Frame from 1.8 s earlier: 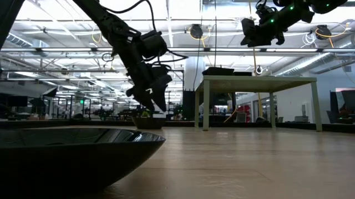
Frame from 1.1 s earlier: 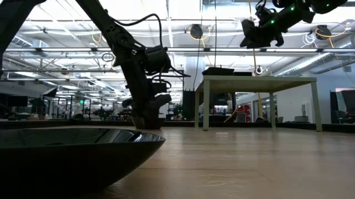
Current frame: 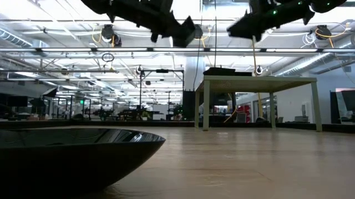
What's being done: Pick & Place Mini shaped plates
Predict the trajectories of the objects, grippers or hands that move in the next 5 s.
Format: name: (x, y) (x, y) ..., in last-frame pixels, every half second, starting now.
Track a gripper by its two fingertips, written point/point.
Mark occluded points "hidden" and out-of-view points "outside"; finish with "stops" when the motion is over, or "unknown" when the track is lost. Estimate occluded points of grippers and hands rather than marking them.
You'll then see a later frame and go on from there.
small square black dish: (184, 33) (176, 95) (179, 110) (183, 125) (183, 125) (183, 125) (183, 125) (174, 102) (164, 72) (169, 37) (198, 45)
robot's left gripper: (189, 32)/(189, 32) (169, 95)/(169, 95) (180, 127)/(180, 128) (184, 108)/(184, 108) (164, 68)/(164, 69) (148, 22)/(152, 13) (144, 13)/(148, 3) stops
robot's right gripper: (228, 32)/(231, 37) (216, 27)/(214, 33) (207, 43)/(207, 51) (206, 44)/(208, 51) (208, 66)/(214, 72) (203, 105)/(213, 112) (201, 106)/(211, 115) (194, 121)/(204, 130) (184, 109)/(184, 109) (184, 39)/(184, 39) (220, 41)/(220, 41)

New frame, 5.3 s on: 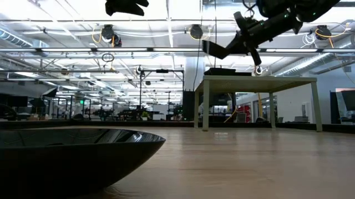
small square black dish: (215, 50) (221, 63) (221, 68) (221, 71) stops
glossy oval black dish: (64, 159) (64, 159) (64, 159) (64, 159) (64, 159) (64, 159) (58, 129) (57, 147) (123, 135) (207, 102) (235, 100)
robot's left gripper: (145, 14)/(148, 6) (145, 21)/(149, 13) (146, 21)/(152, 14) (146, 22)/(151, 15) (146, 41)/(150, 29) (91, 84)/(80, 63) (80, 140)/(57, 126) (83, 150)/(64, 127) (87, 138)/(86, 136) (221, 80)/(222, 80) (225, 89)/(225, 88)
robot's right gripper: (224, 52)/(224, 52) (229, 62)/(229, 62) (228, 60)/(230, 62) (215, 21)/(217, 26) (206, 12)/(208, 18) outside/(211, 0) outside outside/(220, 5) (228, 17)/(228, 26) outside/(232, 0) outside

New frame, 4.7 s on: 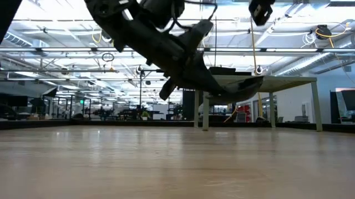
glossy oval black dish: (234, 91) (235, 106) (237, 122) (236, 125) (236, 128) (236, 131) (234, 129) (233, 127) (241, 108) (255, 76) (266, 54)
robot's left gripper: (220, 87)/(220, 87) (230, 99)/(230, 99) (222, 112)/(222, 112) (218, 105)/(225, 100) (207, 40)/(214, 26) outside outside outside outside outside (182, 13)/(186, 2)
robot's right gripper: outside outside outside outside (248, 36)/(244, 41) (271, 94)/(261, 93) (266, 136)/(254, 130) (250, 132)/(246, 129) (237, 62)/(237, 62) (251, 24)/(251, 24) (263, 51)/(263, 51)

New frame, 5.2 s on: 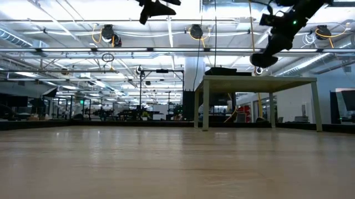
glossy oval black dish: (263, 60) (263, 70) (263, 72) (264, 73) stops
robot's left gripper: (176, 12)/(180, 3) (173, 15)/(177, 7) (170, 18)/(174, 11) (170, 18)/(174, 11) (170, 18)/(174, 11) (170, 18)/(174, 11) outside outside outside outside (103, 15)/(102, 5)
robot's right gripper: (261, 58)/(261, 58) (264, 70)/(264, 70) (265, 71)/(265, 71) (265, 74)/(265, 74) (266, 75)/(265, 73) (269, 66)/(269, 64) (263, 41)/(266, 40) (261, 16)/(263, 17) (280, 3)/(282, 6) (277, 16)/(279, 19) (274, 33)/(276, 37)

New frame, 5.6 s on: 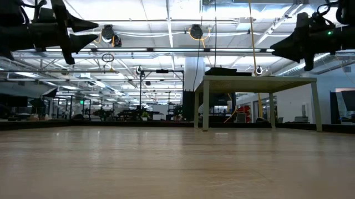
robot's left gripper: (99, 35)/(99, 25) (99, 36)/(99, 26) (101, 44)/(102, 36) (103, 54)/(104, 48) stops
robot's right gripper: (272, 48)/(273, 52) (270, 50)/(271, 55) (267, 51)/(267, 57) stops

